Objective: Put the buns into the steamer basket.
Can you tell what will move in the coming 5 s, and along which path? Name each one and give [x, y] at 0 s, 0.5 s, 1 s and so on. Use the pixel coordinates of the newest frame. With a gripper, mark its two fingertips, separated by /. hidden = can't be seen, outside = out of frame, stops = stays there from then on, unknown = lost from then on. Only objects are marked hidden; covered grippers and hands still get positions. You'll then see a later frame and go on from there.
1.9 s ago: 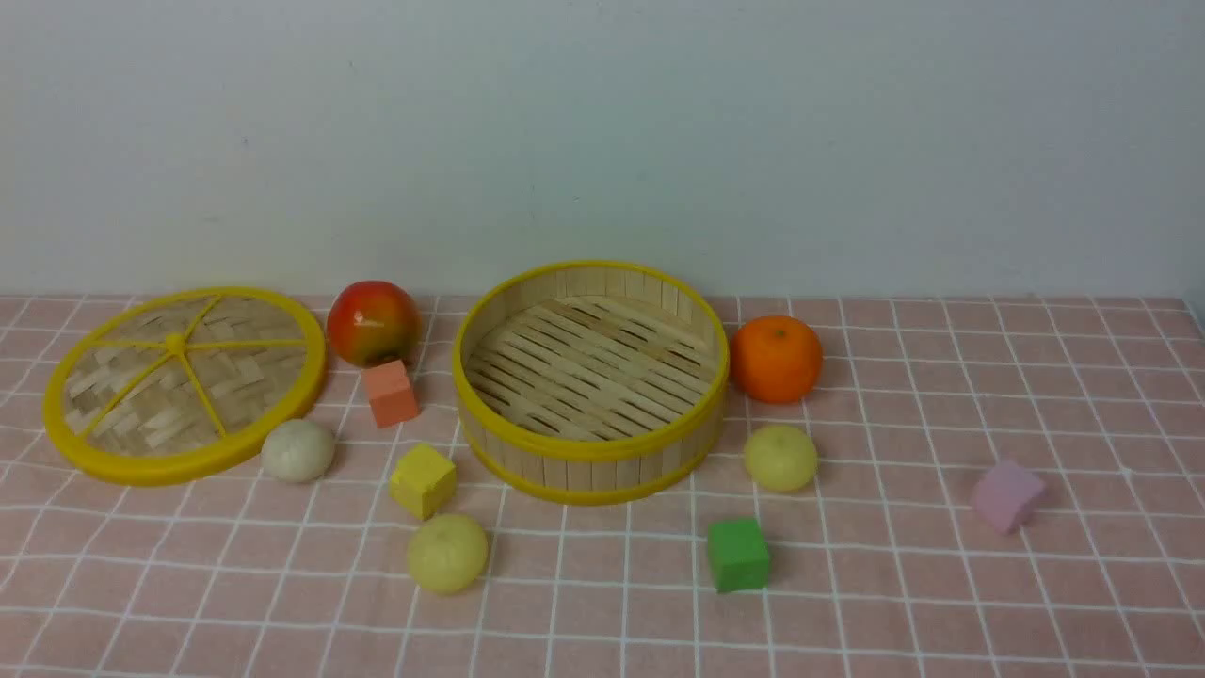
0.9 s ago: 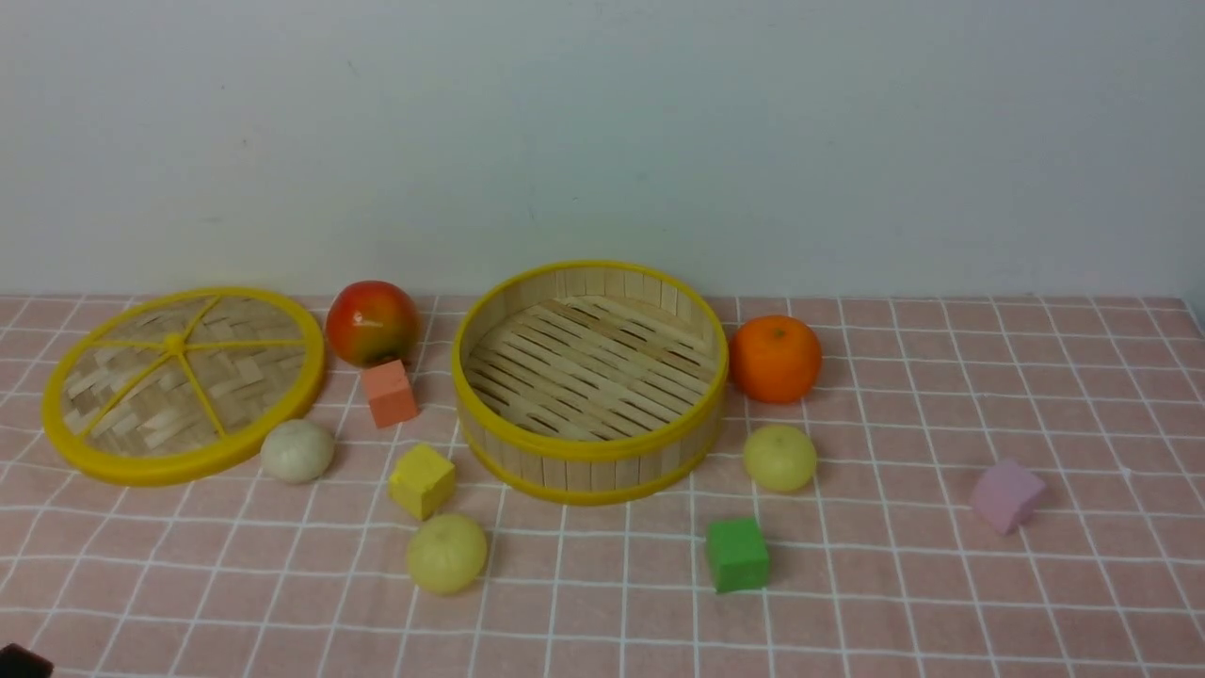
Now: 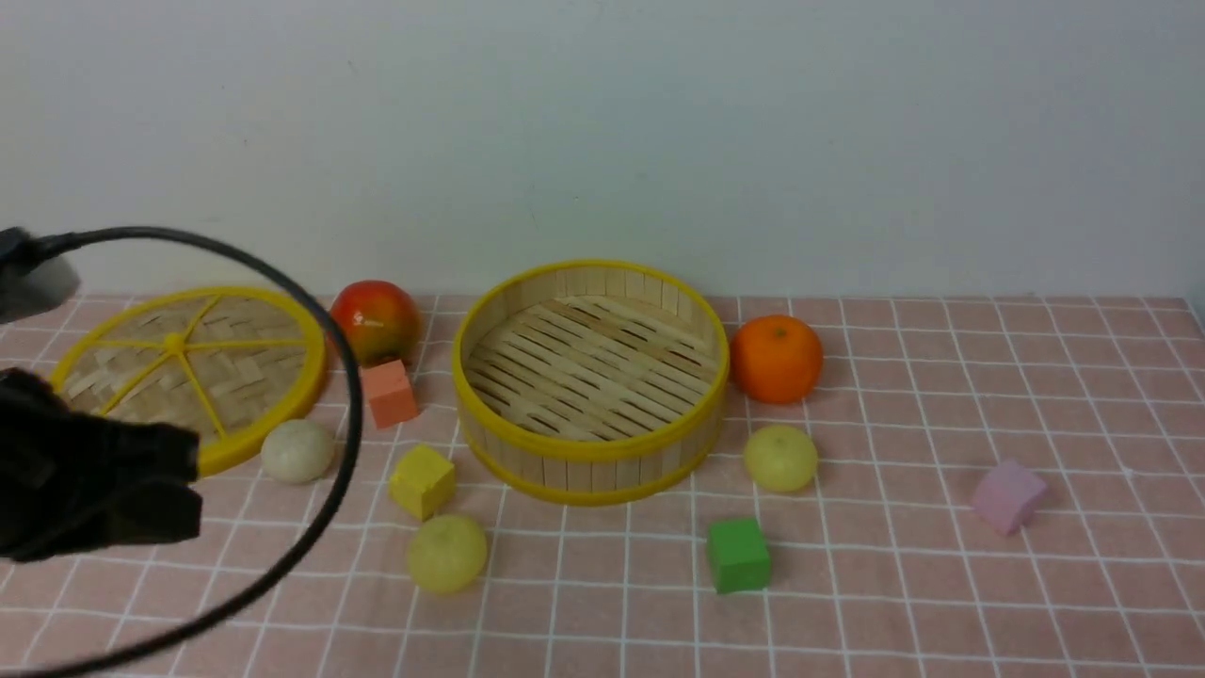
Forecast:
white bun: [298, 450] [298, 450] [298, 450] [298, 451] [326, 442] [466, 382] [525, 362] stops
robot's left gripper: [181, 519]/[182, 519] [288, 424]/[289, 424] [274, 412]/[292, 411] [278, 428]/[315, 425] [294, 439]/[307, 439] [437, 317]/[438, 317] [530, 344]/[530, 344] [495, 325]/[541, 334] [450, 458]/[450, 458] [409, 527]/[440, 535] [417, 517]/[462, 527]

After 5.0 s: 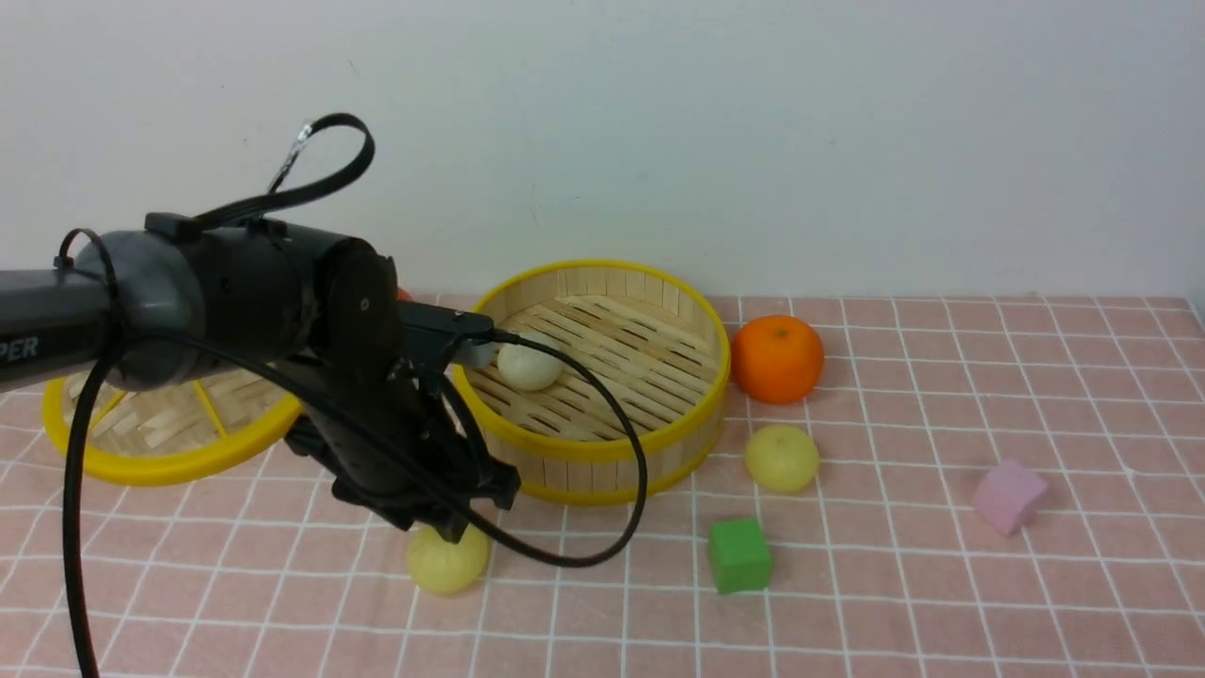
yellow bun: [446, 554] [450, 559] [501, 509] [555, 454] [591, 417] stops
robot's left gripper: [417, 517]/[461, 527] [428, 533]/[469, 543] [459, 485]/[459, 485] [592, 375]/[592, 375] [592, 402]/[612, 404] [548, 191]/[565, 192] [313, 411]/[313, 411] [143, 598]/[143, 598] [169, 654]/[169, 654] stops
robot's right gripper: outside outside outside outside outside outside outside outside outside [1070, 551]/[1072, 551] [825, 443]/[842, 438]

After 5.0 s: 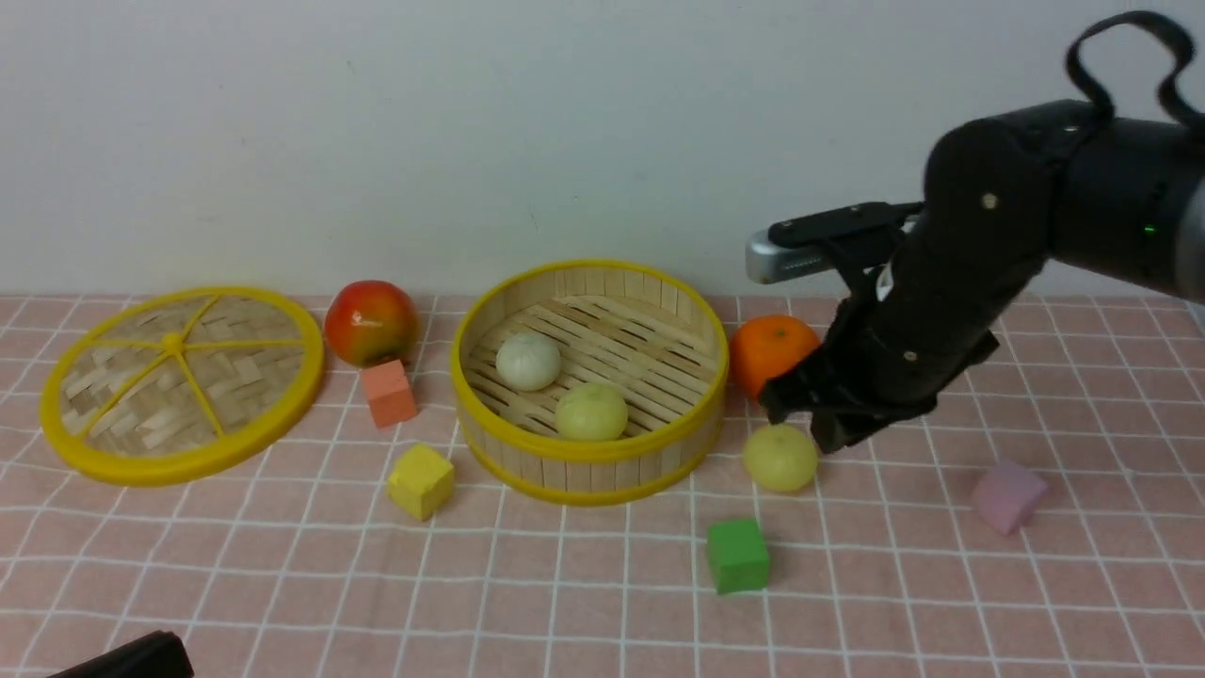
yellow bun: [780, 458] [780, 458] [786, 449] [793, 441] [655, 315] [625, 335] stops
robot's right gripper: [815, 440]/[835, 434] [756, 439]/[798, 429] [754, 434]/[792, 426] [781, 420]/[784, 419] [658, 290]/[661, 290] [627, 315]/[645, 314] [645, 262]/[686, 255] [1085, 278]/[1085, 278] outside outside outside

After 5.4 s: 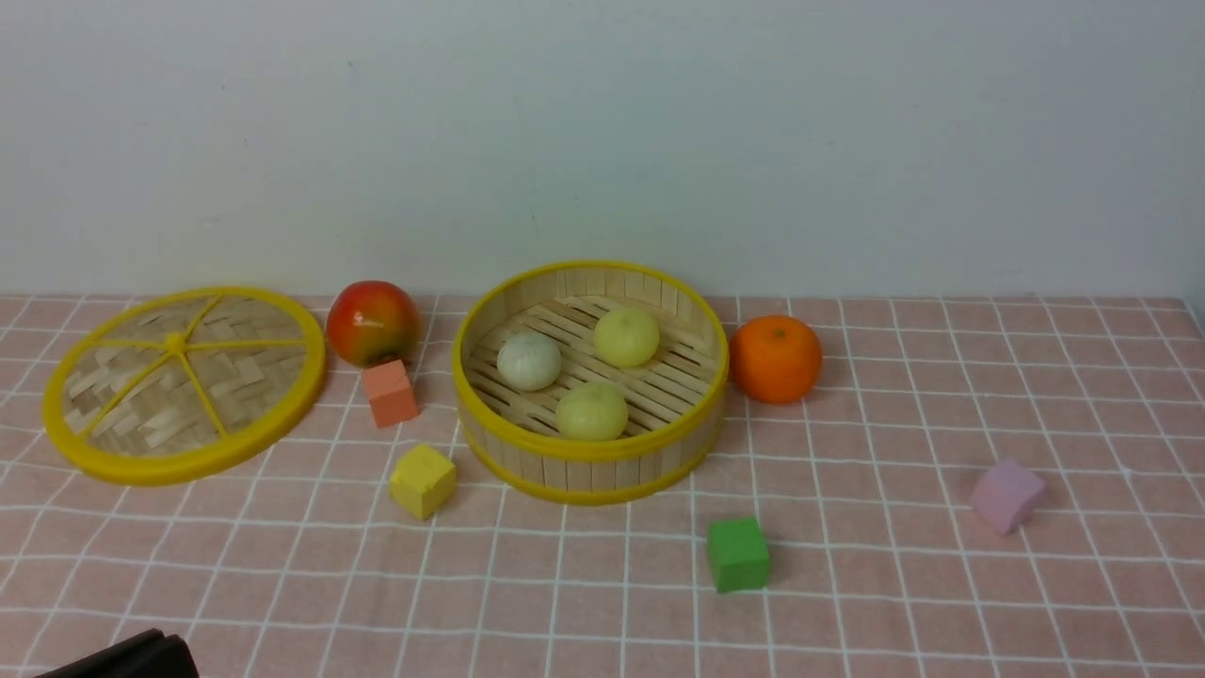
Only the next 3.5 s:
robot's left gripper: [162, 654]/[178, 660] [159, 651]/[178, 658] outside outside stops

